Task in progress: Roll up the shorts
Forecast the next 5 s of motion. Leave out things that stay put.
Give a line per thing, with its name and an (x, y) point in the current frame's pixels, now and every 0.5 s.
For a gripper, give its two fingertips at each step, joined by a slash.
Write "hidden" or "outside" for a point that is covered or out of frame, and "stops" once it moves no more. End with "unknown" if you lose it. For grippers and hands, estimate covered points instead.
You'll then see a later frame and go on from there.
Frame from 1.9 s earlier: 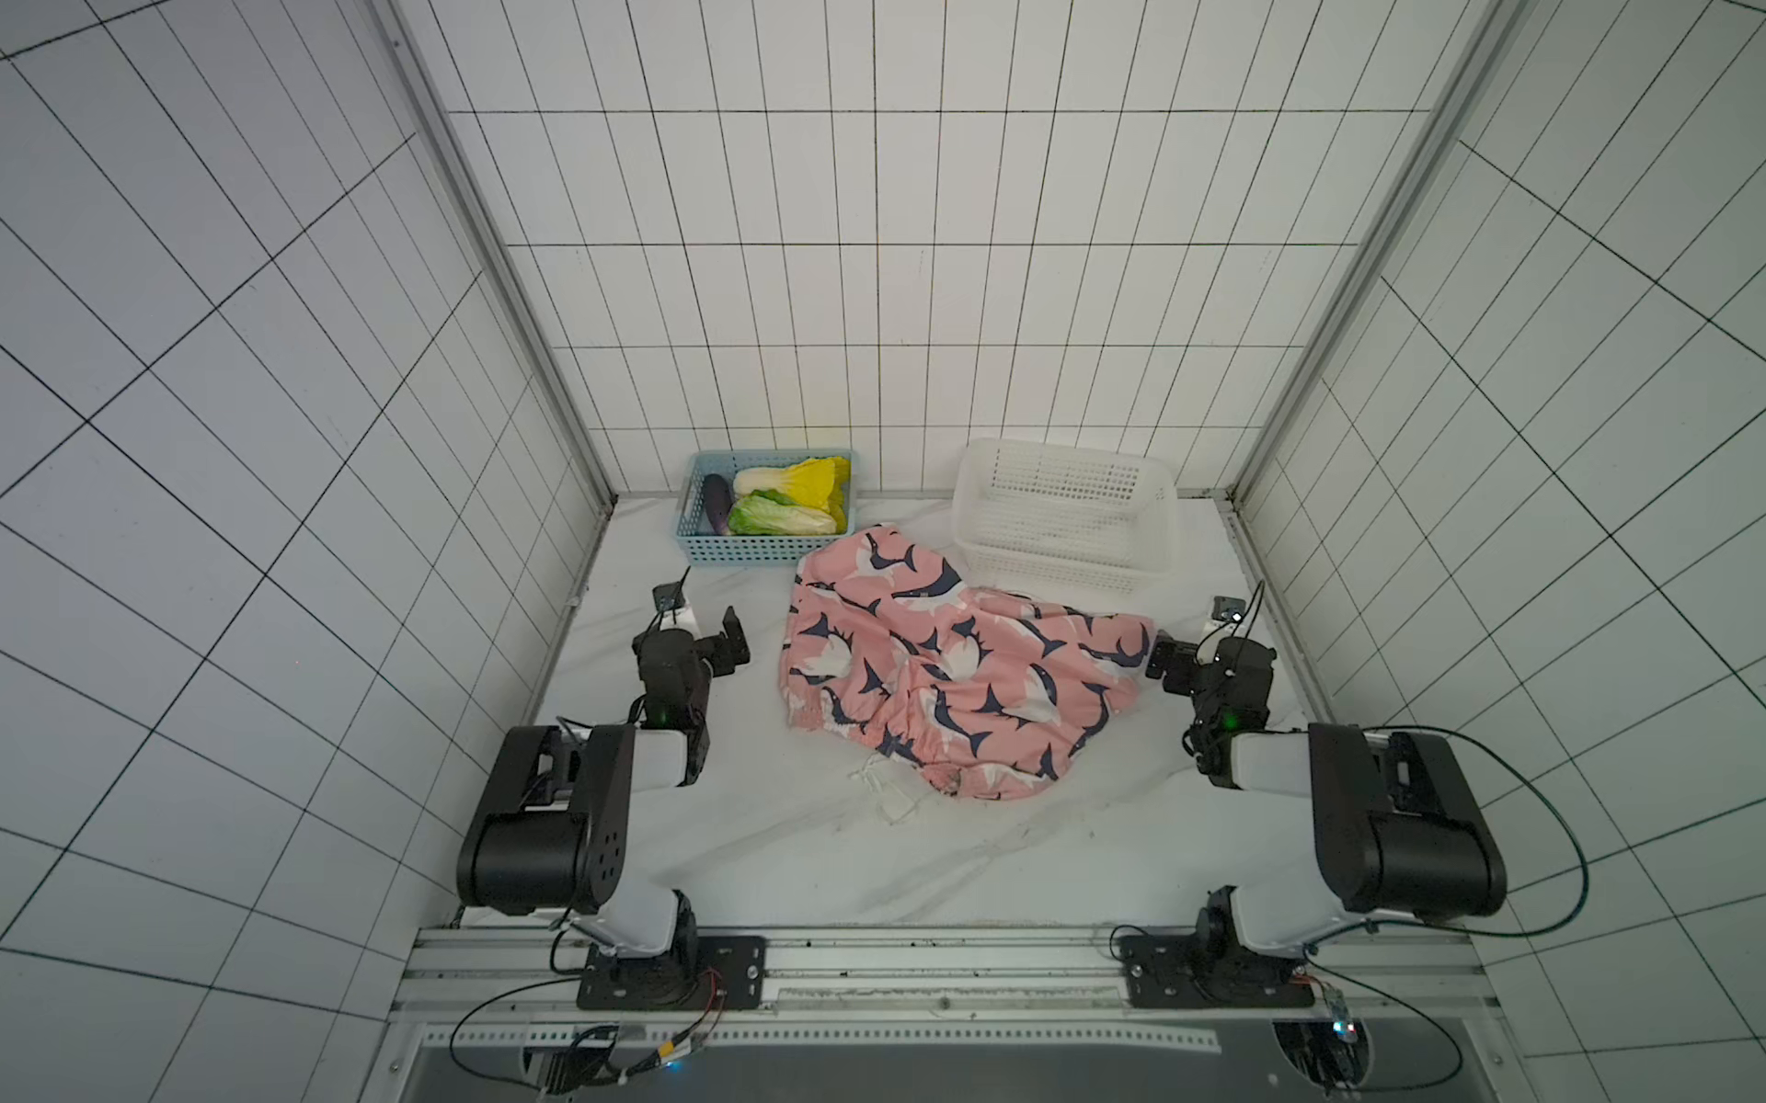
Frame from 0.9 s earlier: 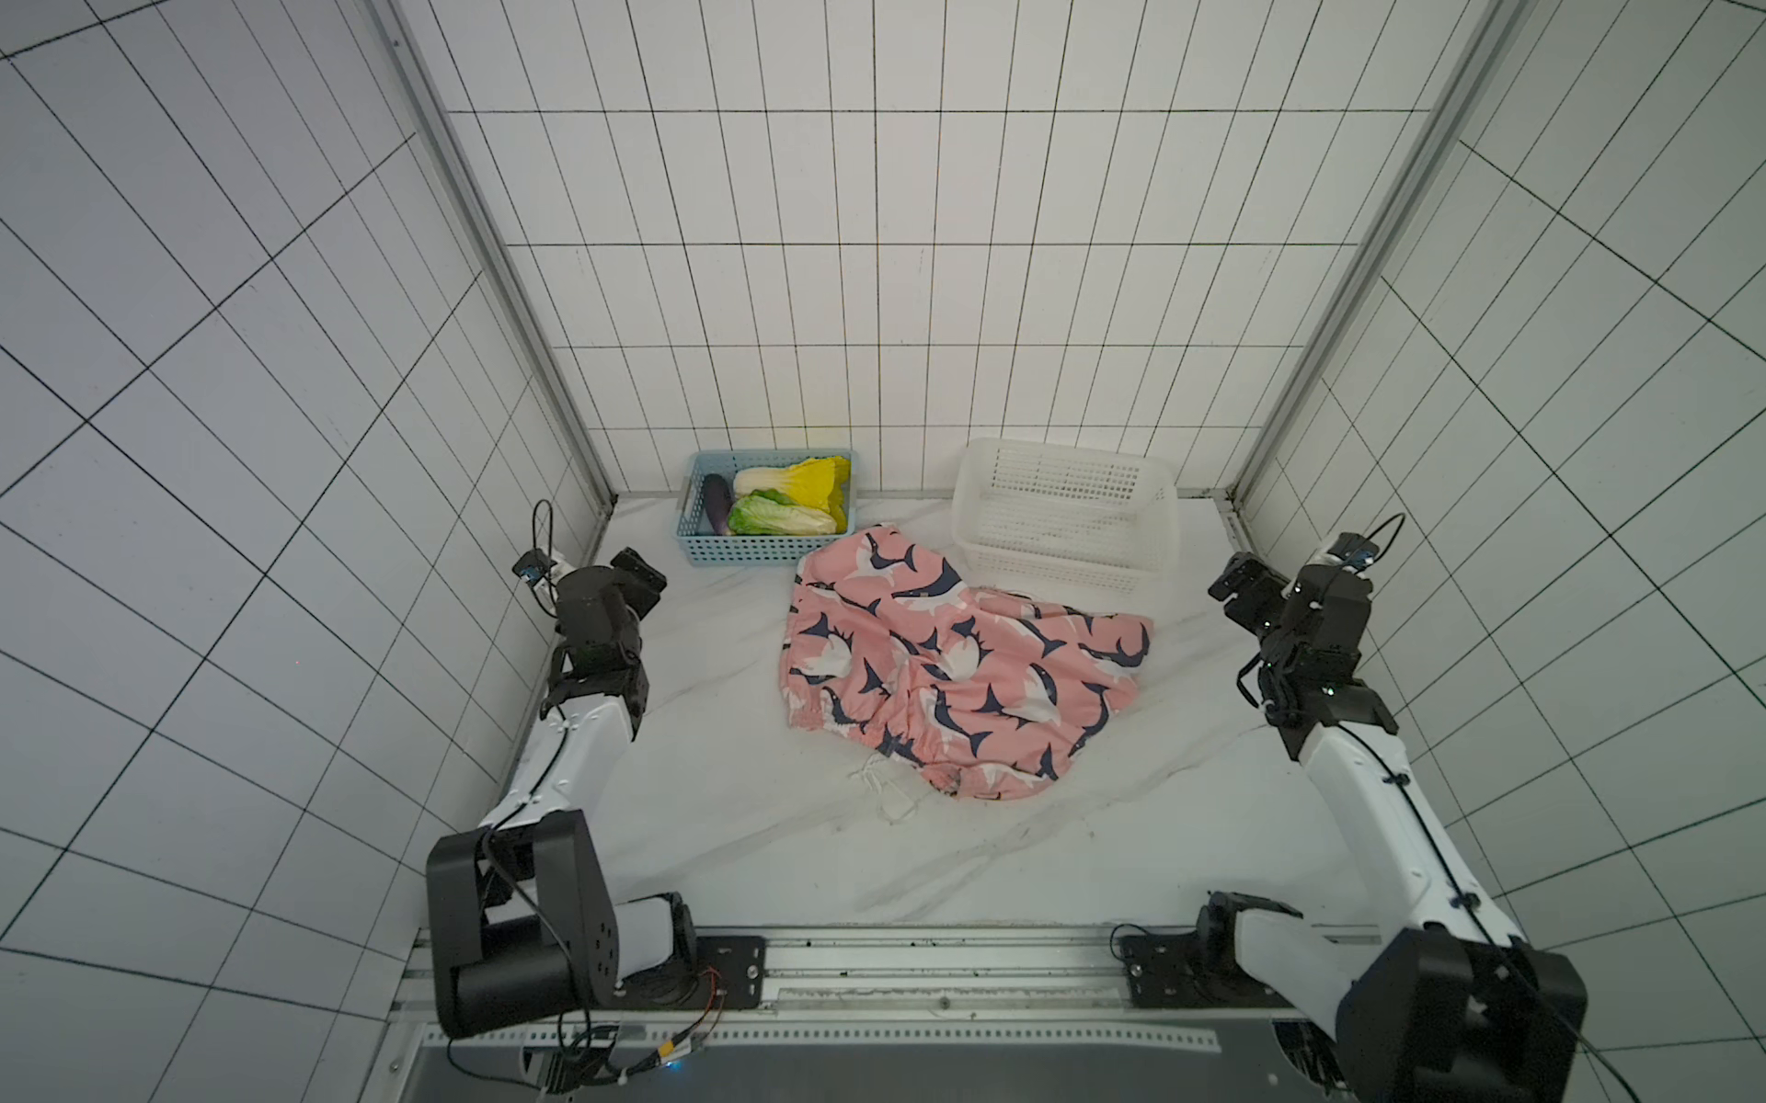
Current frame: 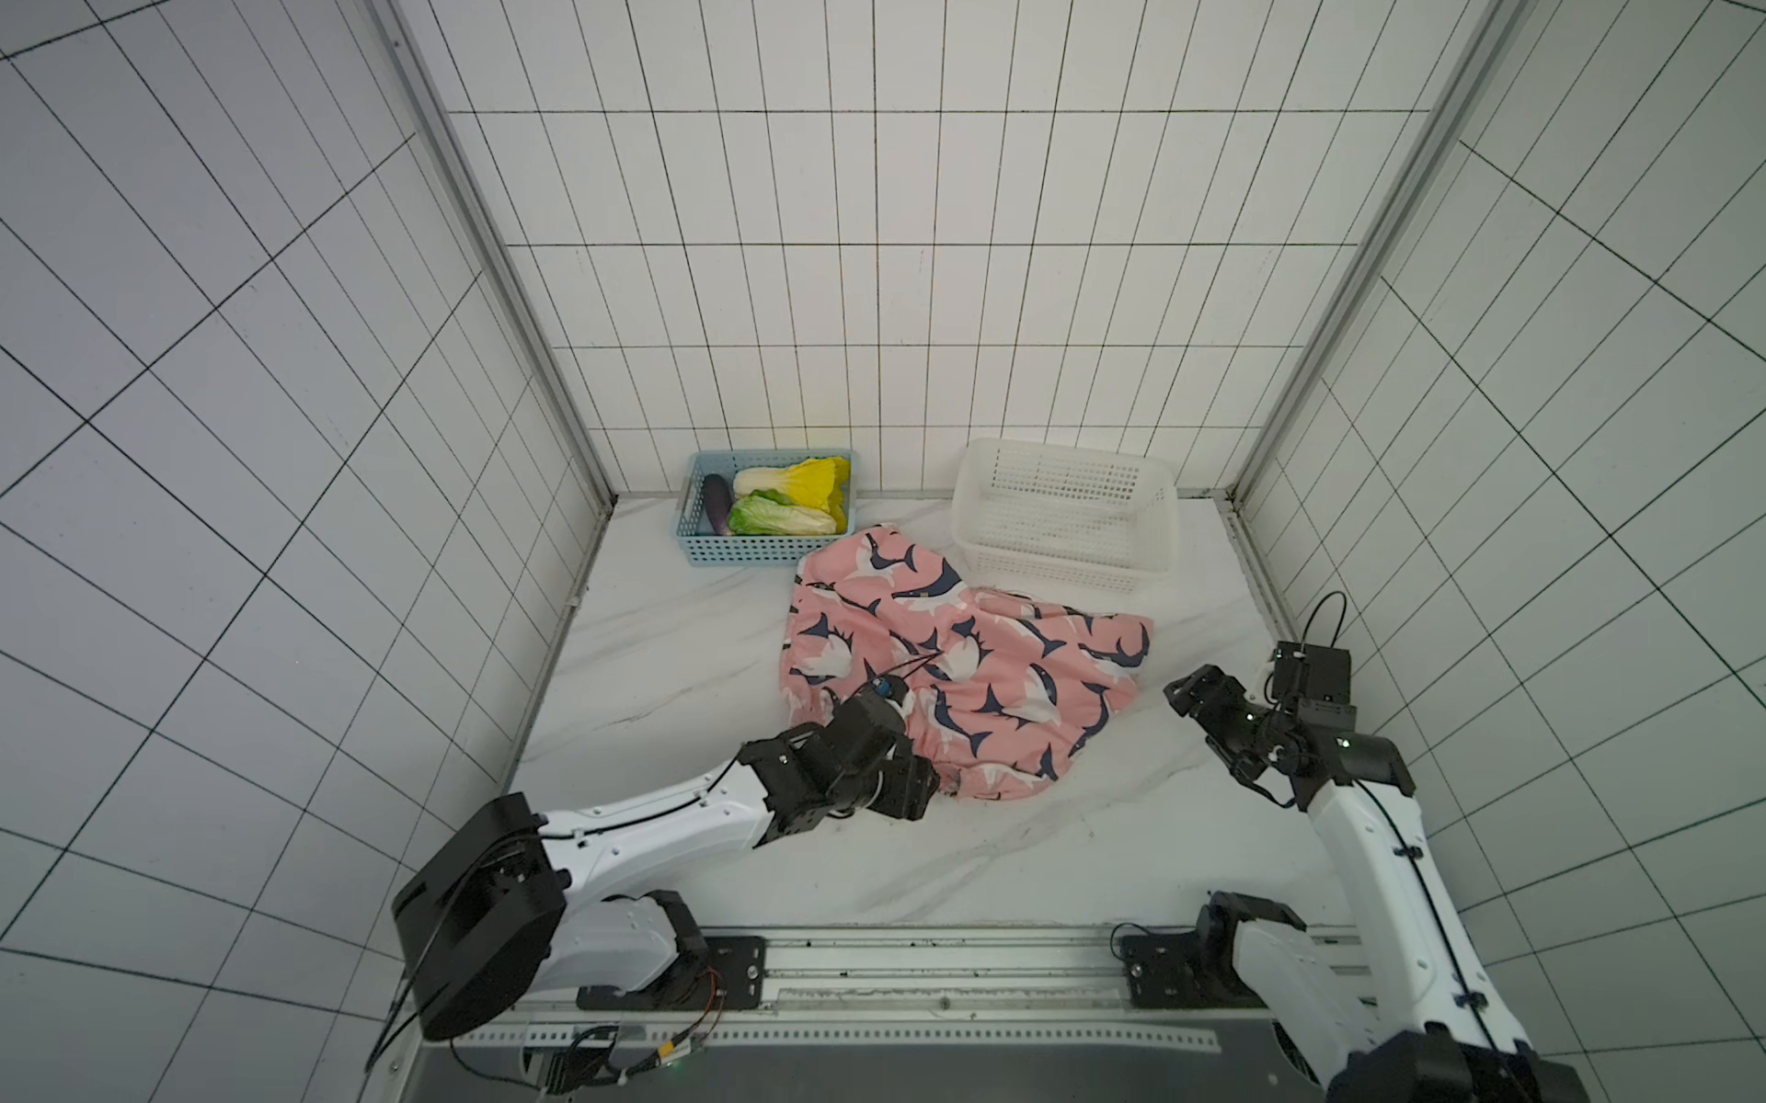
pink shark-print shorts: (949, 667) (949, 667) (949, 667) (944, 667) (928, 680) (920, 683) (912, 678) (926, 637) (964, 554) (993, 563) (971, 461)
robot's left gripper: (890, 768)/(936, 781) (951, 763)/(989, 777) (956, 768)/(991, 781) (975, 777)/(975, 777) (889, 756)/(890, 756) (863, 756)/(864, 756) (856, 741)/(857, 742) (812, 638)/(813, 638) (756, 481)/(757, 481) (770, 468)/(771, 468) (746, 441)/(748, 441)
robot's right gripper: (1166, 689)/(1207, 733) (1163, 694)/(1203, 738) (1160, 698)/(1198, 743) (1162, 687)/(1197, 730) (1147, 672)/(1176, 711) (1140, 685)/(1169, 725) (1122, 718)/(1147, 753) (1137, 628)/(1137, 629) (1264, 425)/(1264, 426) (1237, 390)/(1237, 391) (1304, 351)/(1305, 352)

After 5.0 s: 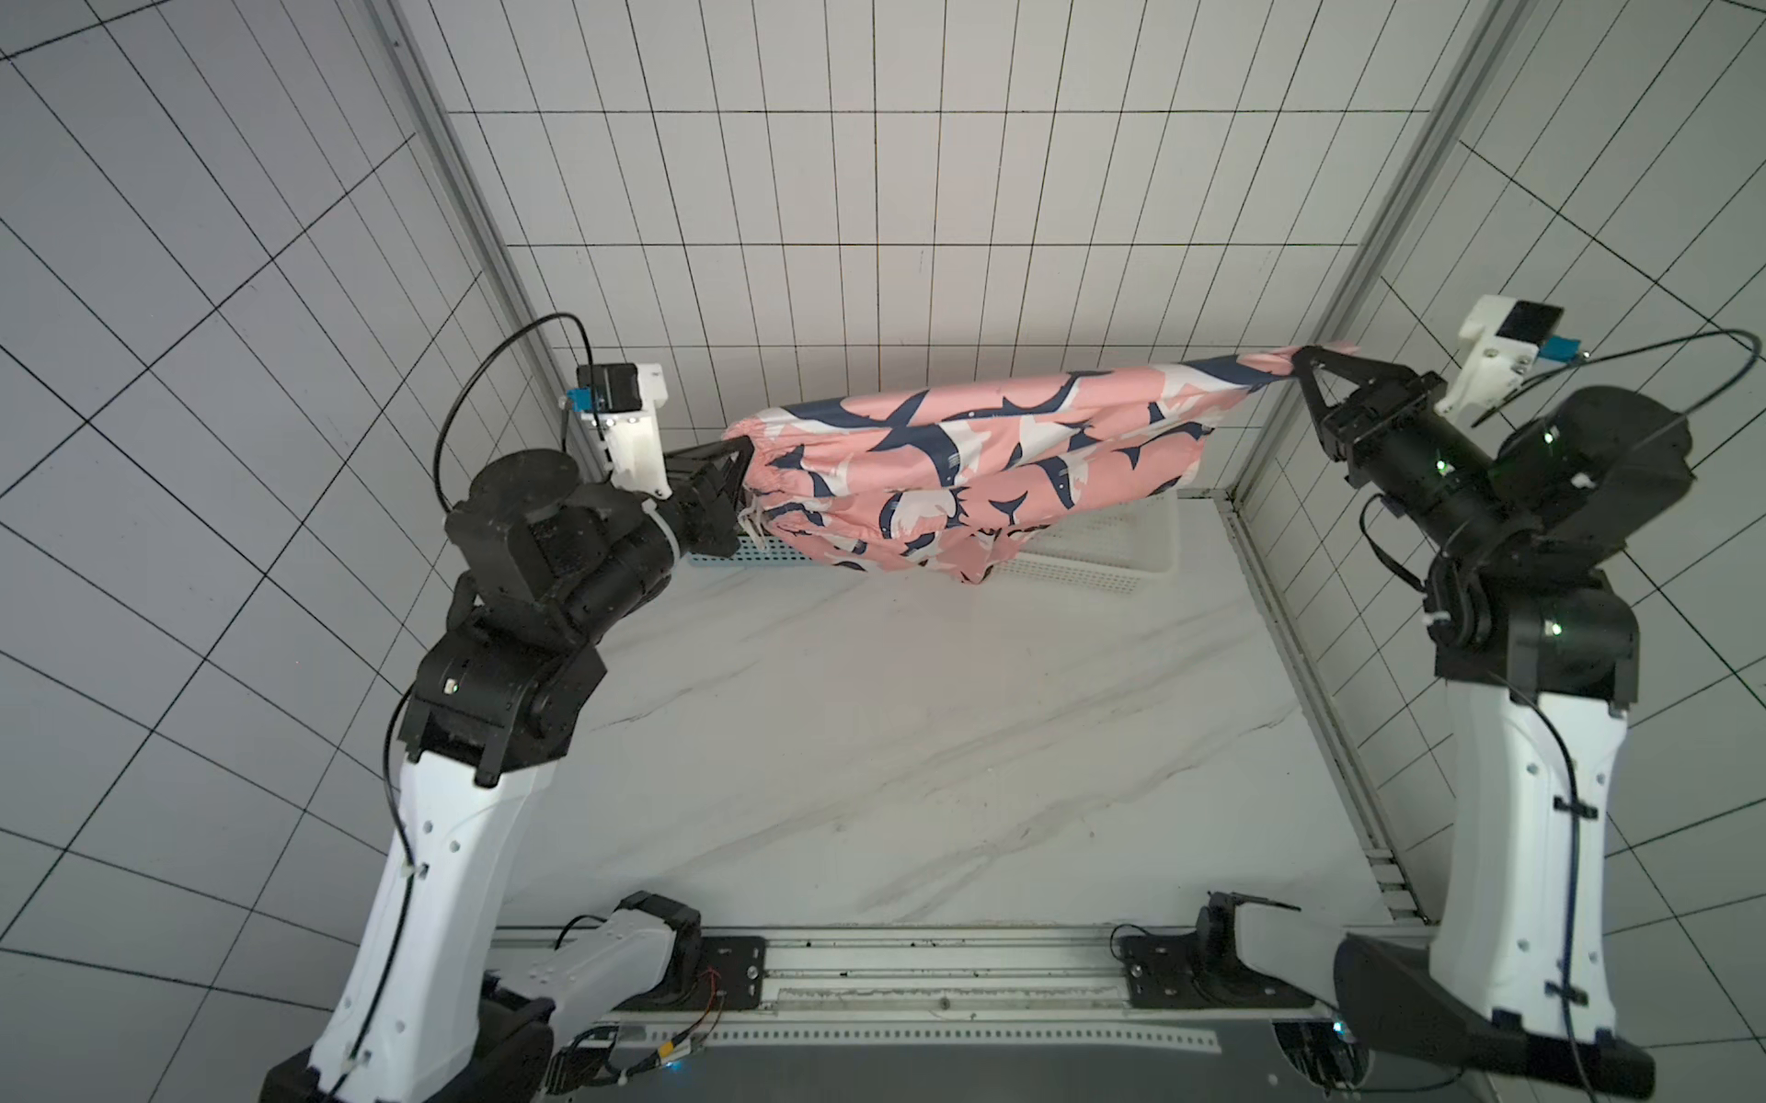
pink shark-print shorts: (971, 461) (946, 656) (963, 695) (946, 680) (926, 679) (913, 683) (902, 689) (894, 698) stops
robot's left gripper: (746, 441)/(748, 441) (808, 704)/(809, 703) (818, 733)/(819, 732) (779, 752)/(780, 751) (763, 771)/(764, 770) (762, 782)/(763, 781) (739, 822)/(763, 802) (737, 736)/(785, 708) (758, 759)/(800, 745) (751, 785)/(797, 767) (757, 777)/(801, 762)
robot's right gripper: (1304, 351)/(1305, 352) (1224, 627)/(1224, 628) (1205, 621)/(1206, 622) (1073, 514)/(1074, 515) (969, 495)/(970, 495) (950, 506)/(951, 506) (922, 497)/(947, 503) (1002, 534)/(1032, 542) (1013, 667)/(1039, 677) (1003, 644)/(1025, 652) (1011, 652)/(1036, 661)

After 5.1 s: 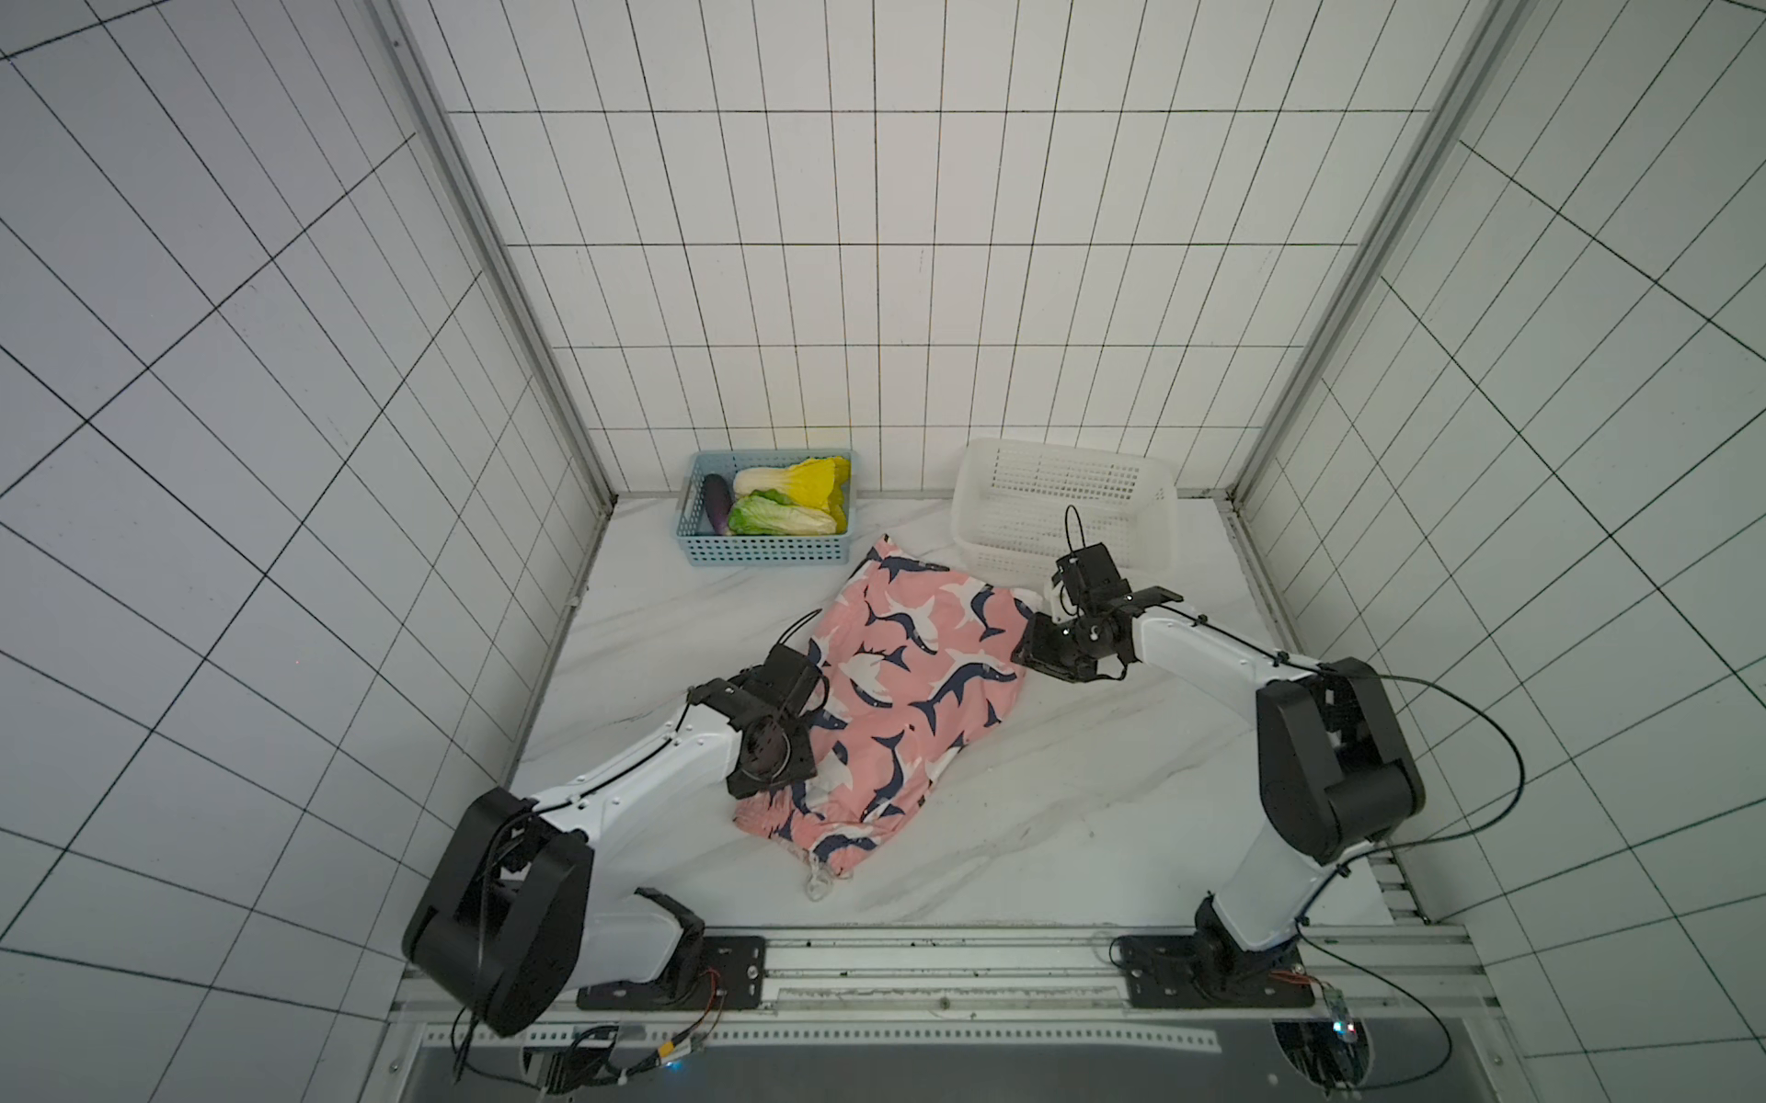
pink shark-print shorts: (888, 700) (888, 692) (909, 682) (912, 678) (911, 678) (913, 676) (912, 676) (911, 674) (913, 667) (918, 654) (919, 651)
robot's left gripper: (762, 779)/(801, 767) (784, 792)/(811, 784) (818, 765)/(859, 755) (767, 782)/(815, 755) (786, 814)/(821, 776) (815, 803)/(851, 768) (833, 799)/(857, 775) (823, 802)/(856, 771) (853, 770)/(855, 769) (849, 731)/(852, 729) (852, 722)/(855, 720)
robot's right gripper: (1011, 657)/(1033, 666) (1005, 635)/(1008, 637) (1002, 606)/(1026, 612) (962, 683)/(969, 681) (928, 767)/(930, 766) (928, 766)/(929, 766) (920, 758)/(921, 758) (918, 757)/(919, 756) (920, 754)/(921, 754) (944, 732)/(975, 713) (897, 818)/(926, 771)

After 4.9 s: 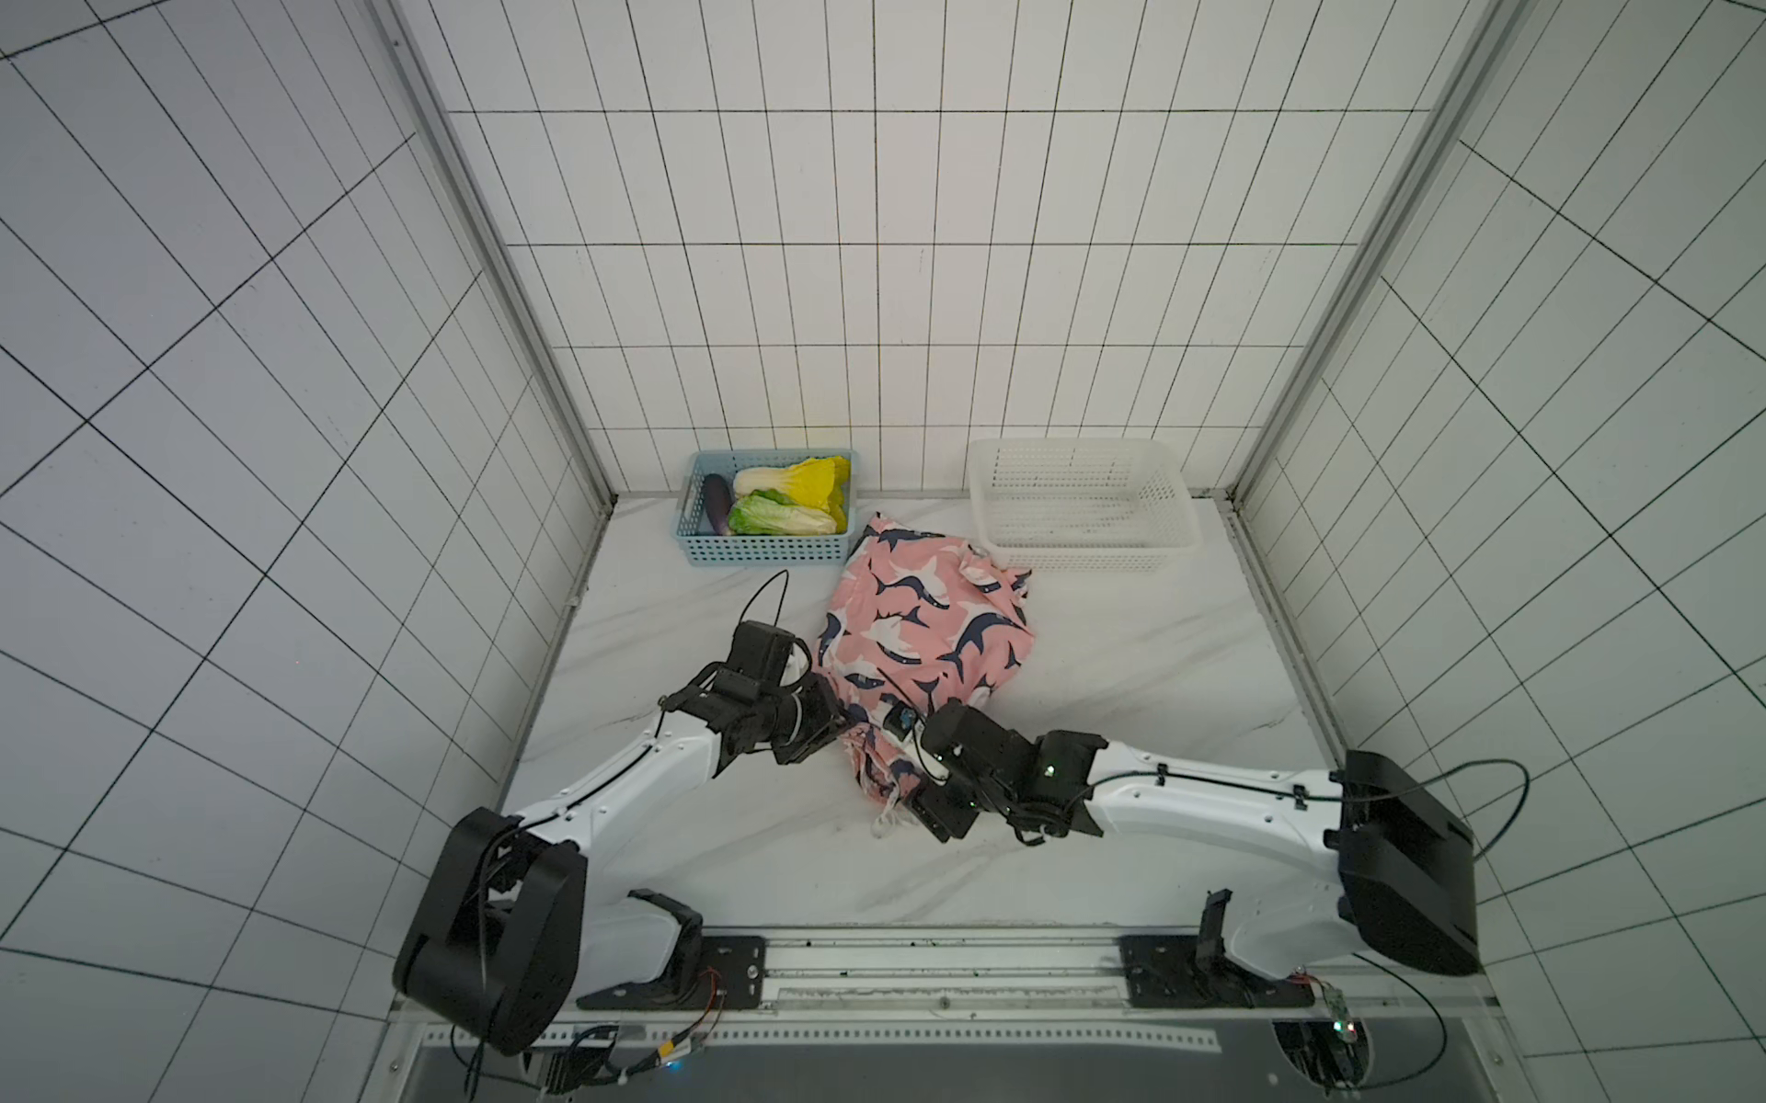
robot's left gripper: (851, 724)/(854, 722) (853, 722)/(855, 719) (851, 719)/(853, 716) (840, 732)/(843, 729) (841, 764)/(844, 761) (788, 732)/(827, 703) (824, 758)/(869, 743) (824, 742)/(871, 727) (822, 739)/(869, 722) (805, 732)/(850, 710) (808, 747)/(850, 723)
robot's right gripper: (907, 804)/(938, 759) (873, 812)/(902, 764) (864, 806)/(892, 763) (903, 764)/(907, 759) (913, 785)/(916, 780) (919, 775)/(923, 774) (923, 762)/(926, 762) (919, 762)/(922, 762) (913, 760)/(916, 761) stops

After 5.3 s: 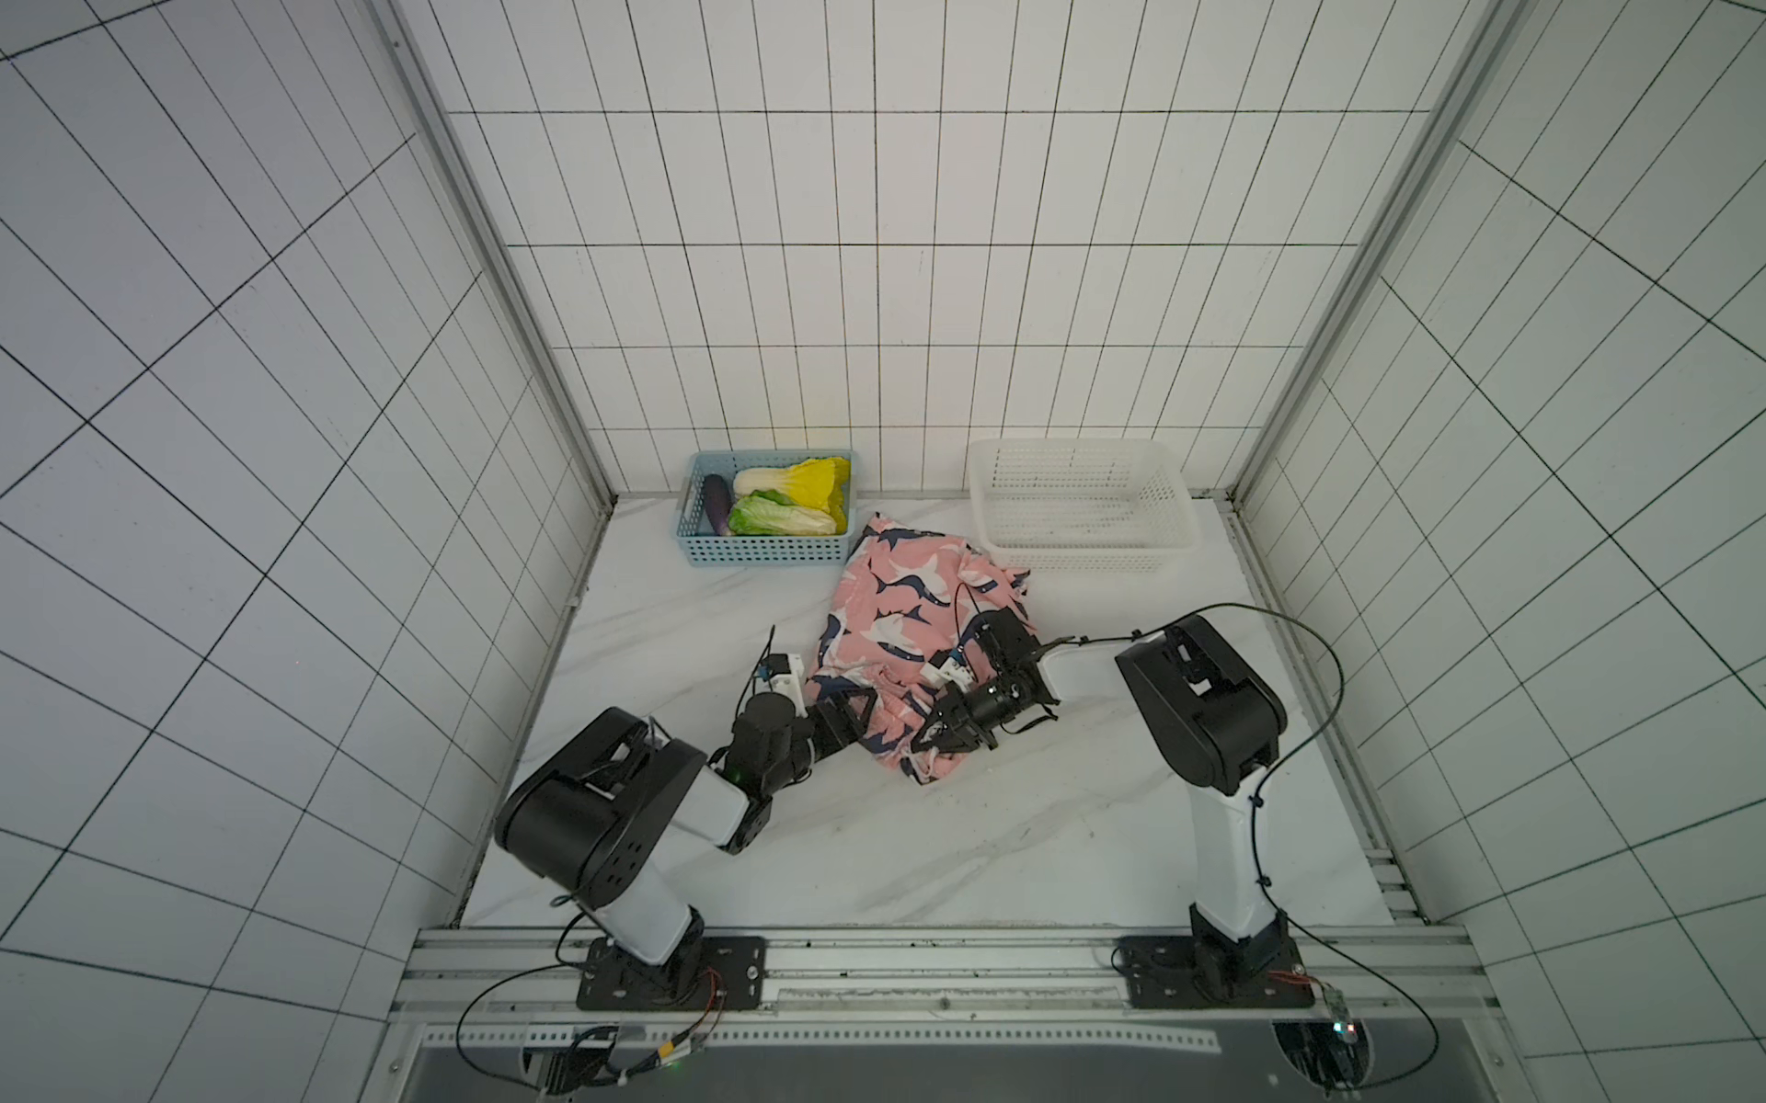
robot's left gripper: (838, 714)/(873, 695) (854, 692)/(854, 692) (839, 691)/(840, 691) (838, 691)/(838, 690) (836, 697)/(837, 696) (815, 710)/(836, 683) (788, 722)/(818, 692) (809, 737)/(841, 707) (846, 689)/(862, 672) (855, 668)/(856, 666) (845, 675)/(847, 673)
robot's right gripper: (912, 747)/(915, 749) (913, 738)/(920, 744) (945, 724)/(979, 707) (890, 780)/(927, 725) (883, 773)/(917, 726) (909, 754)/(911, 751) (898, 769)/(900, 769) (893, 755)/(895, 756) (891, 751)/(893, 752) (916, 739)/(934, 741) (924, 768)/(966, 723)

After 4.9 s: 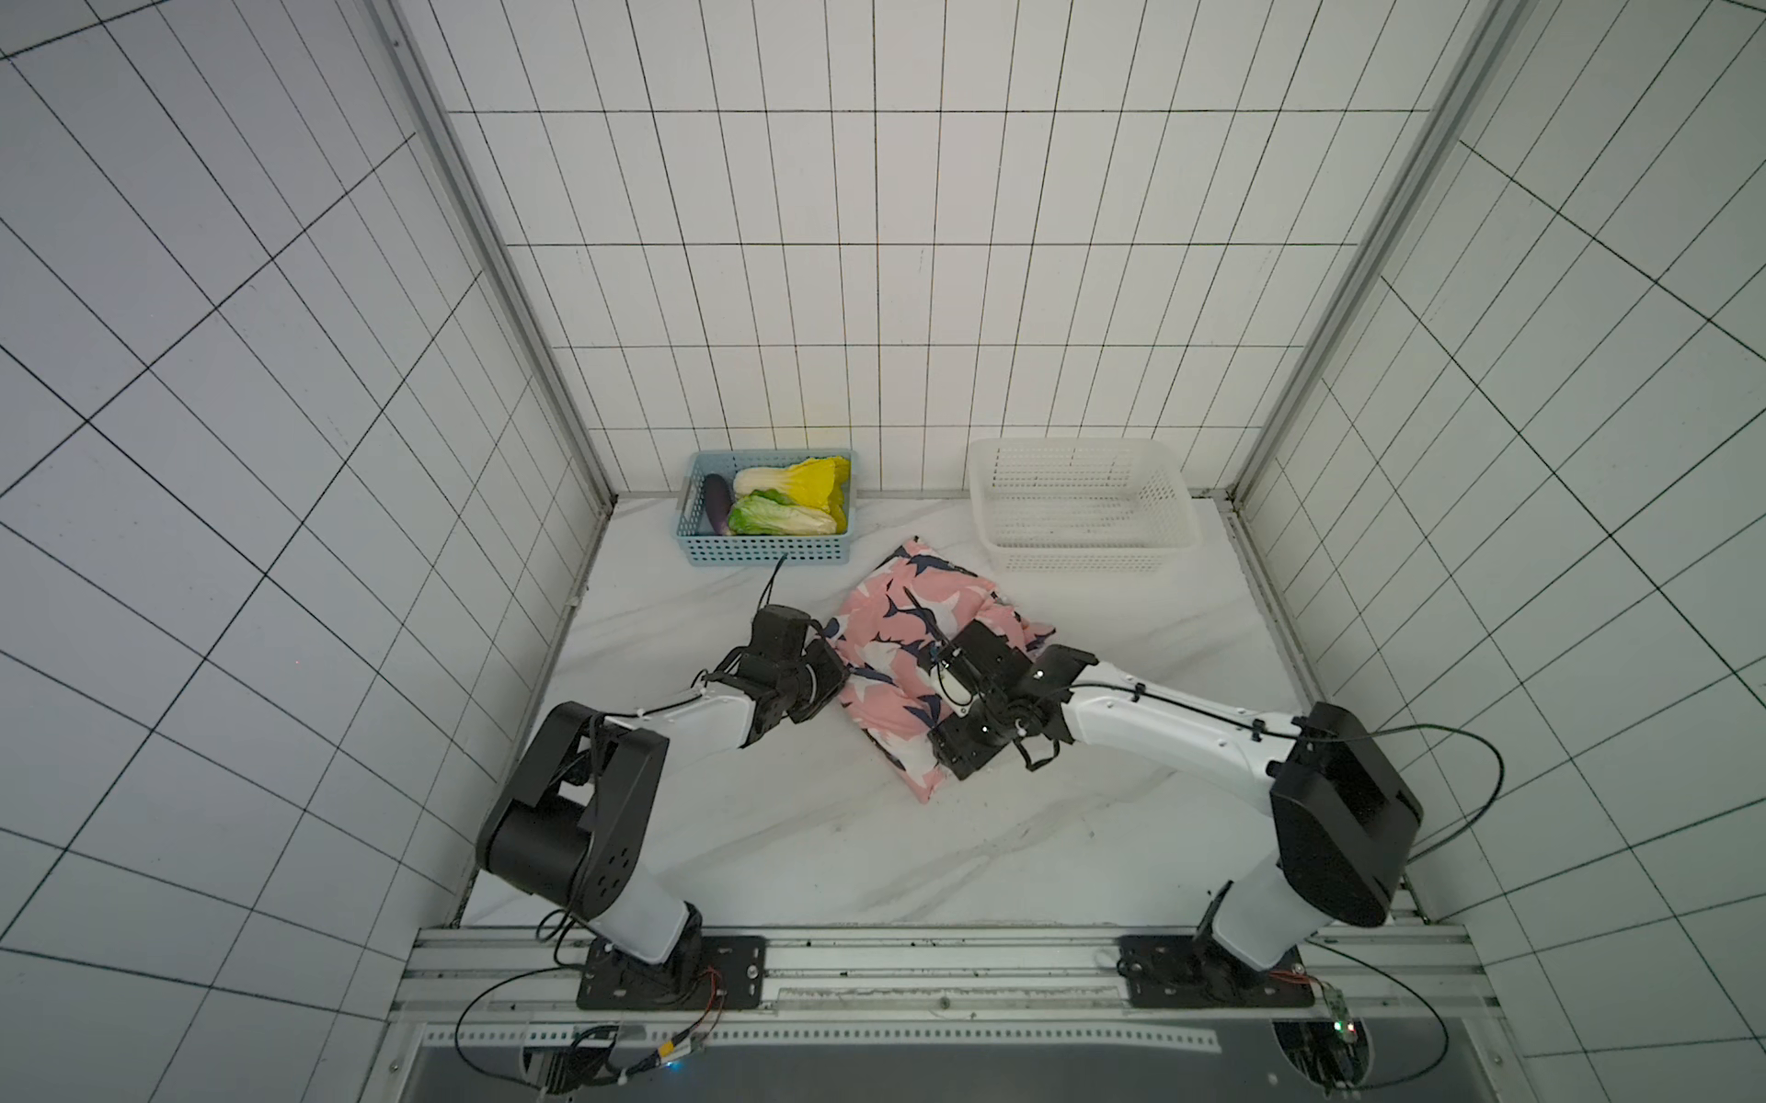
robot's left gripper: (845, 674)/(847, 673) (843, 683)/(845, 681) (842, 685)/(849, 677) (805, 665)/(833, 637) (832, 678)/(856, 650) (871, 655)/(876, 649) (871, 644)/(873, 642) (862, 665)/(864, 663) (859, 668)/(861, 667) (819, 668)/(849, 640) (833, 673)/(860, 646)
robot's right gripper: (939, 757)/(977, 724) (888, 762)/(924, 711) (898, 746)/(903, 740) (889, 729)/(893, 729) (892, 730)/(894, 732) (896, 735)/(901, 738) (950, 730)/(989, 717) (897, 763)/(940, 722) (895, 755)/(914, 737) (903, 717)/(906, 718) (906, 712)/(907, 714)

